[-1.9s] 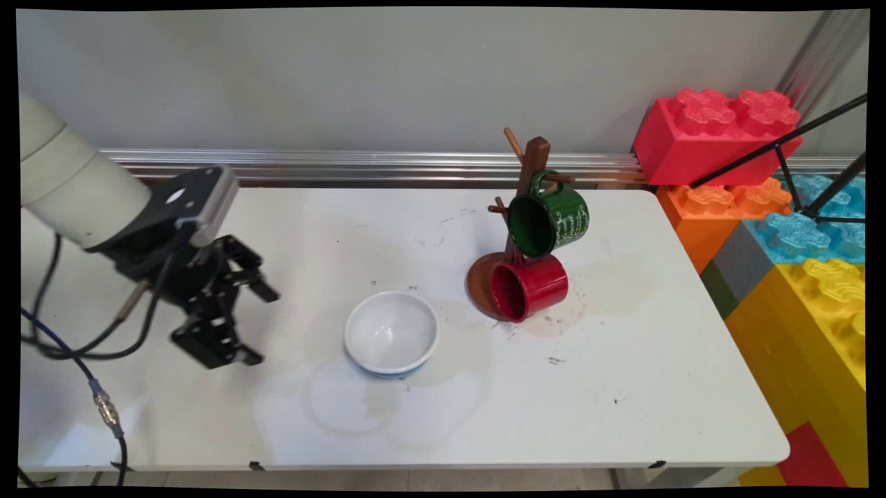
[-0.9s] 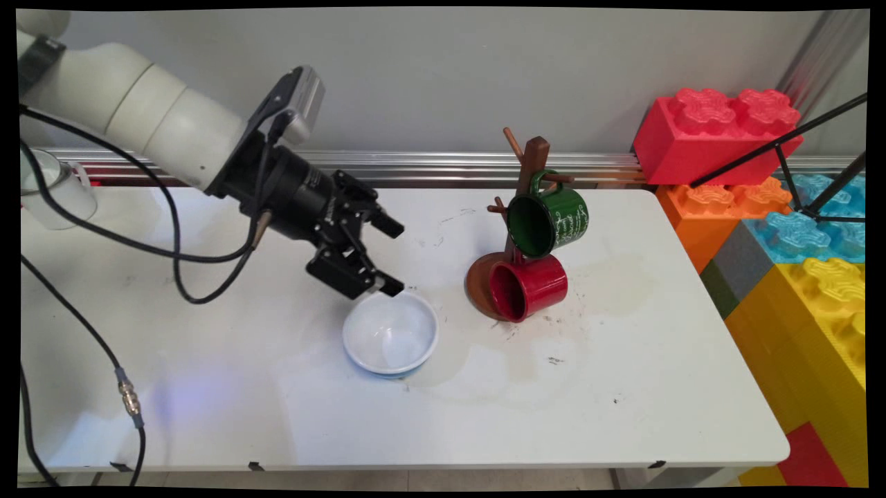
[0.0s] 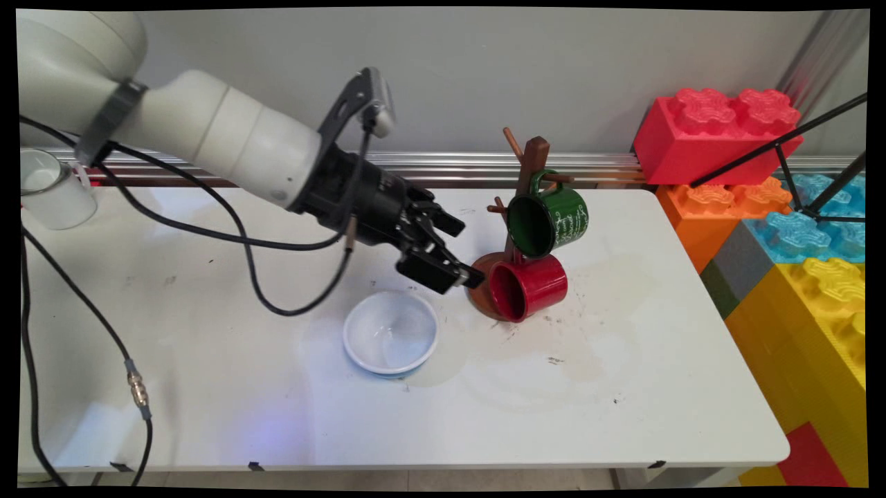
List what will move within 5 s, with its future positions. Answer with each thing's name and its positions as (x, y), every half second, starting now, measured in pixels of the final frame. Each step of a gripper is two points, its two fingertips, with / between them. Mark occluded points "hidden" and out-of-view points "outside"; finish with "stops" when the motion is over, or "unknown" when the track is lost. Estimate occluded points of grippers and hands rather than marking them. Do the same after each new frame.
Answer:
black robot gripper: (482, 279)/(464, 228) (510, 284)/(494, 234) (557, 278)/(526, 236) (581, 269)/(544, 232) (591, 263)/(549, 230) (602, 257)/(554, 227) (608, 252)/(558, 225) (604, 249)/(557, 224) (590, 243)/(557, 224) (576, 237)/(558, 224) (571, 232)/(562, 223)

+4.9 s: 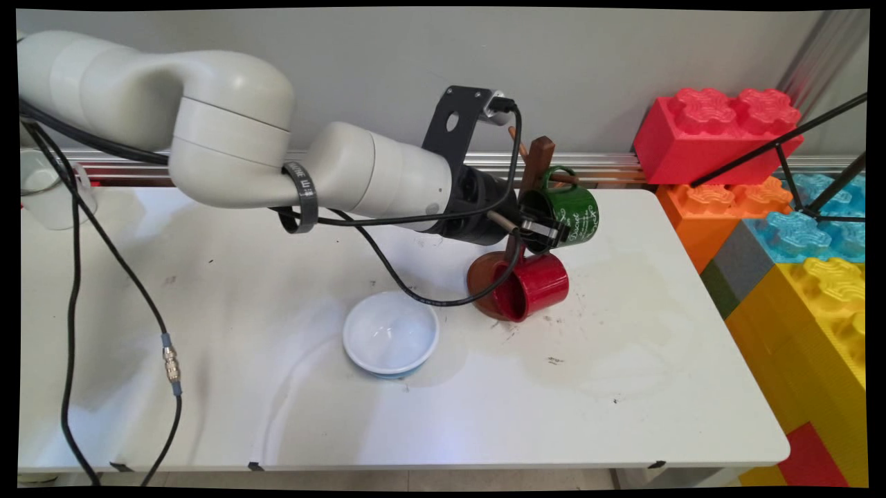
green mug with white lettering: (559, 217) (574, 216) (609, 225) (617, 251) (557, 271) (497, 269) (440, 259) (397, 240) (394, 223) (398, 227) (401, 236)
black robot gripper: (566, 232)/(558, 224) (583, 230)/(575, 221) (617, 234)/(609, 227) (625, 256)/(617, 248) (565, 281)/(558, 271) (500, 280)/(496, 270) (438, 270)/(437, 260) (390, 253)/(392, 243) (383, 240)/(387, 230) (386, 246)/(391, 236) (387, 255)/(393, 246)

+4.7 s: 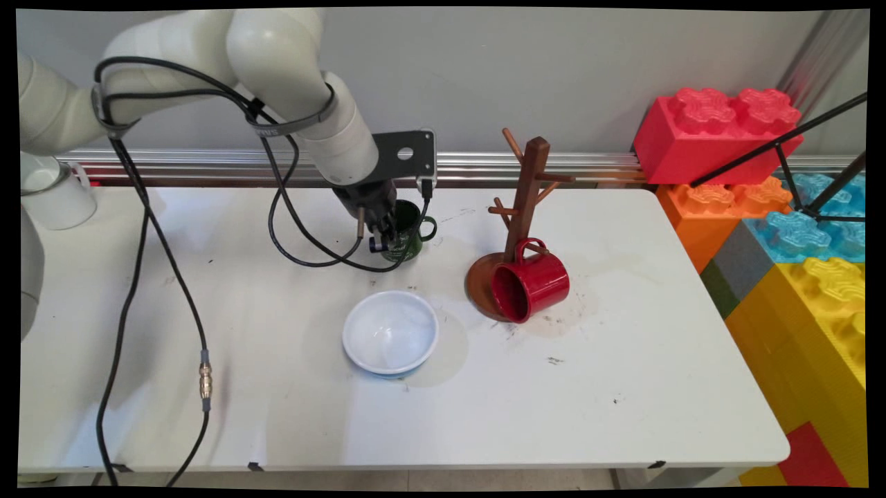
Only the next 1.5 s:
green mug with white lettering: (400, 231) (402, 240) (405, 250) (407, 259)
black robot gripper: (386, 250)/(392, 241) (388, 259)/(394, 250) (390, 268)/(397, 260) (392, 277)/(399, 268)

